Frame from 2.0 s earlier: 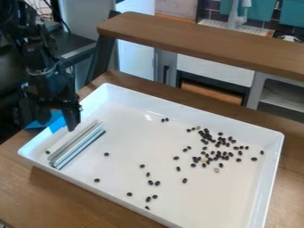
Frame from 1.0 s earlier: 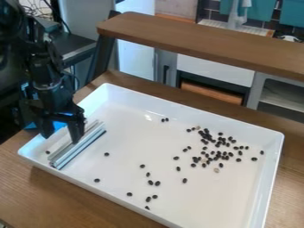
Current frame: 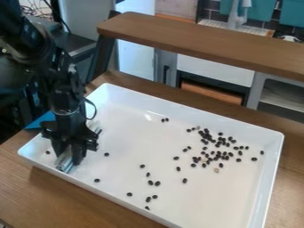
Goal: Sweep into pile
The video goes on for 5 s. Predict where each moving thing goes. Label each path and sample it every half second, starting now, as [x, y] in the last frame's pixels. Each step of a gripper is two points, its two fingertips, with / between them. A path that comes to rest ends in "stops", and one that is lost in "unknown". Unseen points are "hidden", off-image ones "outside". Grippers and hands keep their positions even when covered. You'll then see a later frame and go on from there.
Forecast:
silver aluminium bar: [79, 147] [91, 151] [111, 155] [133, 156] [155, 154] [177, 154] [200, 153] [215, 153] [190, 124] [143, 109] [110, 134]
dark coffee beans: [202, 153] [202, 153] [202, 153] [203, 153] [205, 153] [209, 154] [213, 154] [219, 154] stops
black robot gripper: [59, 158]/[76, 165] [74, 163]/[90, 170] [97, 169]/[114, 174] [122, 171]/[139, 175] [145, 170]/[164, 172] [169, 170]/[188, 171] [193, 170]/[212, 170] [210, 171]/[231, 170] [186, 143]/[207, 139] [134, 126]/[153, 124] [94, 149]/[110, 154]

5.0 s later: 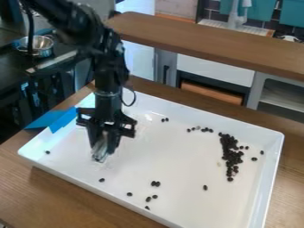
silver aluminium bar: [110, 134] [106, 152] [111, 160] [134, 169] [157, 178] [178, 184] [197, 188] [217, 181] [213, 172] [178, 157] [146, 136]
dark coffee beans: [220, 154] [220, 154] [220, 154] [221, 155] [222, 155] [224, 155] [226, 156] [229, 156] stops
black robot gripper: [94, 149]/[110, 154] [87, 161]/[102, 170] [91, 171]/[104, 181] [115, 182]/[129, 194] [139, 194]/[155, 206] [163, 202]/[181, 211] [187, 207]/[207, 210] [210, 201]/[232, 200] [208, 192]/[229, 189] [172, 175]/[191, 174] [135, 151]/[152, 152]

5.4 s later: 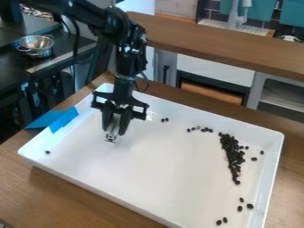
silver aluminium bar: [119, 119] [132, 125] [146, 129] [167, 137] [192, 144] [210, 150] [227, 158] [214, 143] [181, 151] [184, 185] [190, 195]
dark coffee beans: [230, 157] [230, 157] [230, 157] [231, 157] [232, 157] [237, 159] [247, 163] [252, 164] stops
black robot gripper: [105, 131]/[121, 135] [119, 137]/[134, 142] [133, 141]/[148, 146] [154, 148]/[169, 154] [181, 157]/[197, 162] [198, 162]/[215, 168] [215, 173]/[234, 180] [204, 158]/[224, 163] [168, 167]/[190, 170] [178, 207]/[201, 206] [186, 219]/[208, 215]

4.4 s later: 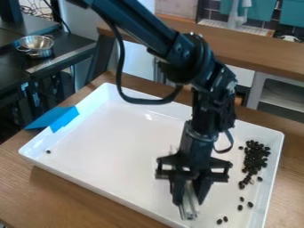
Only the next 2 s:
silver aluminium bar: [182, 183] [189, 193] [197, 197] [209, 183] [211, 176]
black robot gripper: [177, 205]/[199, 204] [184, 217]/[207, 213] [195, 222]/[217, 216] [209, 206]/[229, 200] [205, 198]/[227, 197]

